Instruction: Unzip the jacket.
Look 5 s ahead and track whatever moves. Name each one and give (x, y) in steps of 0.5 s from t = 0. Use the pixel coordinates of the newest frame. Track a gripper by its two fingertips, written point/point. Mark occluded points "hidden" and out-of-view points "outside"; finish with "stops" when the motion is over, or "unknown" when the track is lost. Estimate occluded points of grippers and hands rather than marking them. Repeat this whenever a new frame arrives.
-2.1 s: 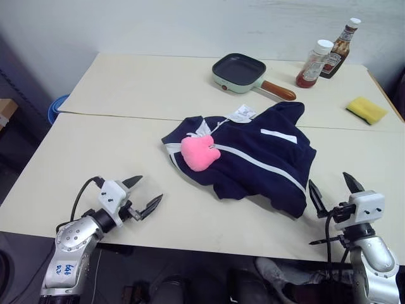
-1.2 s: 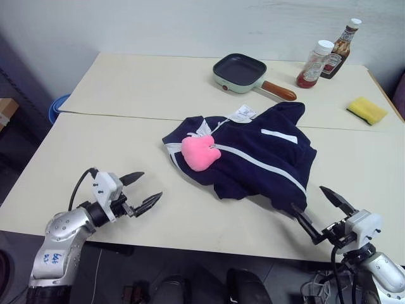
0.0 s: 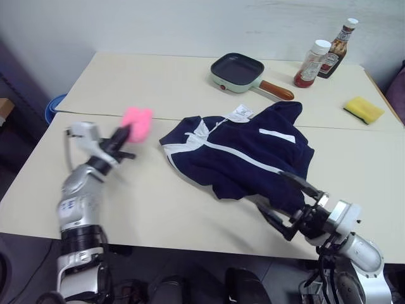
pink plush toy: (136, 125) (84, 158) stops
navy jacket with white zipper: (248, 157) (248, 157) (250, 157) (251, 158) (249, 160) (255, 161) (259, 163) (253, 168) (237, 190) (238, 199) (240, 200)
white paper tags on string: (242, 115) (242, 115) (245, 115) (245, 116) (236, 117) (241, 119) (244, 119) (234, 125) (205, 147) (206, 149) (207, 149)
left gripper: (127, 126)/(132, 125) (67, 158)/(84, 156) (128, 147)/(142, 160) (187, 153)/(193, 172) (183, 199)/(184, 202) (190, 190)/(191, 201) (201, 159)/(202, 178) (197, 175)/(198, 180) (173, 223)/(174, 234) (170, 206)/(170, 223) (180, 148)/(186, 170)
right gripper: (257, 205)/(280, 172) (242, 213)/(256, 181) (254, 202)/(267, 178) (266, 194)/(272, 179) (284, 194)/(286, 189) (293, 194)/(295, 188) (294, 202)/(297, 196) (293, 202)/(296, 197) (293, 217)/(296, 207) (286, 235)/(291, 207) (286, 196)/(301, 164)

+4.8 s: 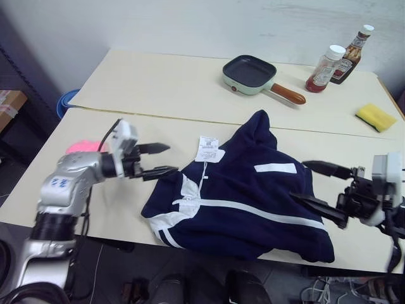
white paper tags on string: (207, 149) (207, 149) (210, 140) (213, 130) (235, 174) (242, 200) (240, 200) (236, 199) (230, 197) (226, 195) (224, 196)
left gripper: (170, 148)/(178, 169) (194, 148)/(197, 172) (201, 140)/(203, 154) (208, 132)/(209, 136) (224, 170)/(220, 181) (230, 181)/(223, 210) (218, 174)/(216, 206) (206, 176)/(203, 206) (203, 182)/(200, 211) (202, 187)/(198, 216) (200, 186)/(196, 216)
right gripper: (289, 194)/(302, 163) (281, 198)/(301, 167) (280, 200)/(301, 170) (279, 203)/(301, 174) (276, 217)/(295, 186) (250, 228)/(260, 193) (242, 227)/(247, 191) (241, 215)/(247, 180) (243, 211)/(247, 193) (240, 213)/(247, 200) (226, 215)/(230, 193)

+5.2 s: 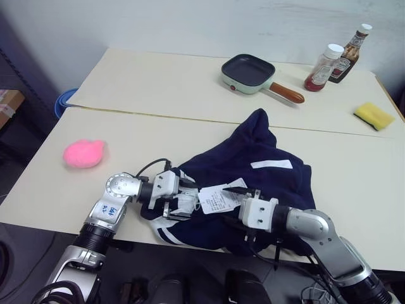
white paper tags on string: (223, 196) (220, 191) (223, 190) (255, 185) (313, 182) (383, 195) (402, 191) (399, 192) (374, 200) (338, 206) (337, 208)
right gripper: (221, 216)/(223, 189) (220, 205)/(227, 177) (221, 191)/(223, 189) (259, 188)/(261, 184) (323, 188)/(324, 183) (390, 205)/(393, 199) outside outside outside outside (354, 222)/(362, 203)

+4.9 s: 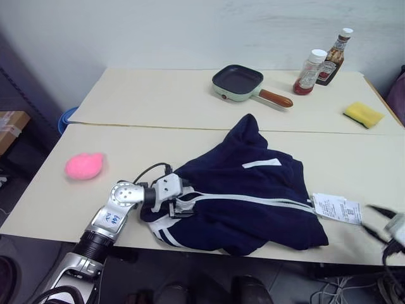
navy jacket with white zipper: (237, 196) (237, 196) (237, 196) (235, 196) (235, 196) (238, 196) (242, 196) (242, 196) (242, 196) (244, 196) (246, 196)
white paper tags on string: (337, 208) (340, 205) (340, 206) (337, 204) (339, 205) (341, 205) (345, 207) (347, 212) (346, 210) (353, 206) (362, 204)
right gripper: (361, 224)/(367, 205) (330, 215)/(344, 194) (328, 219)/(340, 198) (307, 215)/(316, 194) (306, 210)/(309, 201) (314, 209)/(316, 205) (320, 212)/(324, 205) (327, 221)/(334, 206) (319, 215)/(325, 201) (328, 210)/(330, 206) (337, 205)/(339, 200)

